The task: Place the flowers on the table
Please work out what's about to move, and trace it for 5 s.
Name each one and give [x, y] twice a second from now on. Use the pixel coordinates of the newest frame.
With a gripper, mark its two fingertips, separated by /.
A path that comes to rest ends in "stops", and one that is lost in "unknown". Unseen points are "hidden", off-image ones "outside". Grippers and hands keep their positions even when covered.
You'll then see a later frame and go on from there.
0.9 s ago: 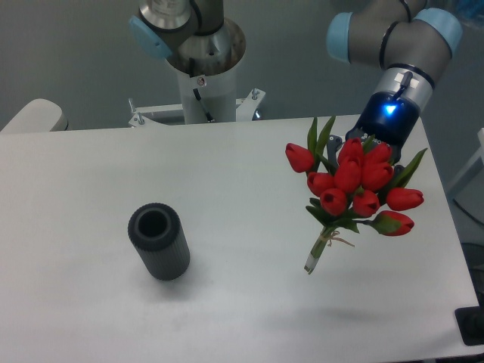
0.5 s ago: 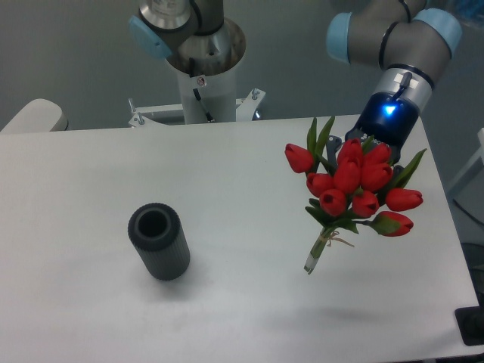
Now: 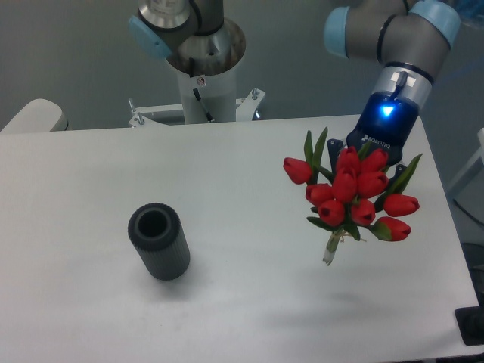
red tulip bouquet: [352, 195] [343, 208] [332, 225] [321, 231] [309, 237] [298, 243] [295, 246] [292, 249] stops
gripper: [349, 214]/[340, 211] [352, 211]/[345, 208] [345, 219]/[339, 217] [351, 217]/[346, 215] [321, 227]/[317, 225] [311, 233]/[308, 230] [308, 235]/[304, 230] [321, 254]/[293, 226] [351, 263]/[310, 239] [409, 233]/[365, 205] [434, 216]/[396, 184]

